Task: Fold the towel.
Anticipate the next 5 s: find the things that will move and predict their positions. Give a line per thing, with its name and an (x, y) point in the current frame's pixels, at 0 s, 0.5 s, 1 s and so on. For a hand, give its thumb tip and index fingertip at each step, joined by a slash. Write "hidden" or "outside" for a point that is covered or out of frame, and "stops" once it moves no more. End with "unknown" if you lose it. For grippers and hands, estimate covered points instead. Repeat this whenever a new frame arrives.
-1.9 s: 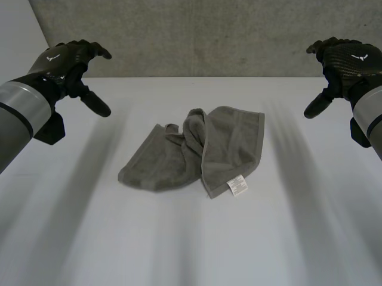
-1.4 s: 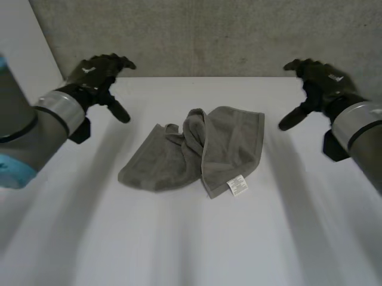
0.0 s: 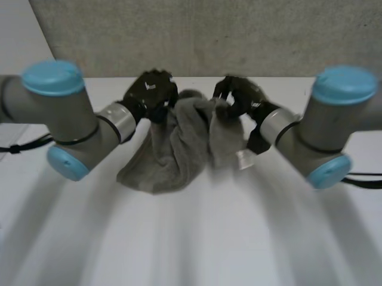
gray towel: (184, 142) (226, 189) (224, 191) (217, 189) (217, 189) (219, 188) (221, 188) (215, 183) (220, 188) (215, 184) (214, 182)
left robot hand: (165, 114)/(174, 104) (171, 185)/(179, 176) (168, 195)/(178, 182) (113, 203)/(125, 181) (149, 208)/(167, 176) (154, 208)/(170, 182) (161, 195)/(169, 181) (151, 184)/(158, 172) (150, 182)/(157, 168) (155, 174)/(161, 162) (149, 170)/(154, 159)
right robot hand: (223, 113)/(215, 99) (281, 192)/(255, 170) (268, 216)/(235, 161) (261, 230)/(233, 178) (263, 221)/(246, 190) (271, 217)/(255, 195) (279, 230)/(257, 195) (280, 187)/(267, 171) (269, 204)/(247, 185) (226, 206)/(214, 176) (234, 194)/(218, 165)

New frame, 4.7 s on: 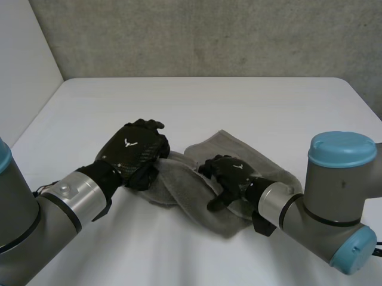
gray towel: (214, 182) (214, 181) (212, 182) (181, 58) (185, 120) (189, 146) (190, 149) (191, 153) (193, 144) (197, 143) (195, 129)
left robot hand: (156, 171)/(162, 160) (144, 169)/(149, 158) (143, 166)/(148, 157) outside (116, 166)/(121, 154) (107, 164)/(112, 153) (96, 162)/(100, 152) (85, 161)/(88, 152) (76, 145)/(79, 137) (80, 136)/(83, 129) (92, 107)/(95, 99)
right robot hand: (209, 207)/(201, 172) (251, 185)/(229, 161) (261, 184)/(248, 168) outside (256, 167)/(245, 155) (265, 173)/(254, 162) (276, 181)/(266, 170) (288, 189)/(278, 178) (300, 164)/(292, 155) (306, 148)/(295, 139) (290, 109)/(280, 96)

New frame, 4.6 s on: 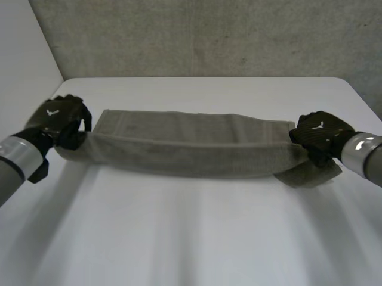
gray towel: (199, 147) (195, 125) (198, 119) (196, 138) (193, 159) (192, 164) (192, 166) (192, 166) (227, 170) (214, 173) (203, 175)
left robot hand: (84, 138)/(88, 130) (94, 99)/(97, 91) (64, 87)/(68, 78) (65, 95)/(69, 86) (89, 114)/(93, 106) (97, 123)/(105, 101) (94, 128)/(108, 80) (102, 167)/(118, 120) (97, 164)/(113, 115) (97, 158)/(111, 108) (97, 154)/(110, 104)
right robot hand: (306, 150)/(293, 141) (286, 98)/(276, 85) (310, 91)/(296, 74) (307, 106)/(292, 91) (291, 134)/(279, 124) (291, 150)/(273, 125) (299, 158)/(272, 107) (304, 207)/(284, 175) (359, 170)/(349, 157) (244, 170)/(234, 158) (159, 172)/(148, 159)

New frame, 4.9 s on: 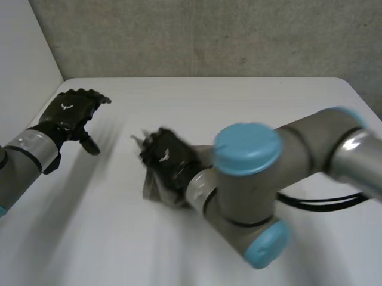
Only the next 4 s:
gray towel: (204, 175) (201, 176) (197, 177) (194, 178) (191, 176) (189, 175) (201, 178) (217, 182) (233, 186)
left robot hand: (97, 153)/(110, 102) (97, 158)/(108, 114) (97, 163)/(106, 125) (96, 167)/(104, 137) (114, 162)/(122, 134) (132, 156)/(139, 131) (135, 159)/(140, 132) (133, 163)/(137, 134) (131, 168)/(135, 137)
right robot hand: (152, 169)/(142, 159) (190, 185)/(173, 162) (229, 201)/(203, 166) (267, 217)/(234, 170) (267, 217)/(234, 170) (267, 217)/(234, 170) (276, 204)/(247, 165) (286, 187)/(264, 159) (296, 171)/(280, 153)

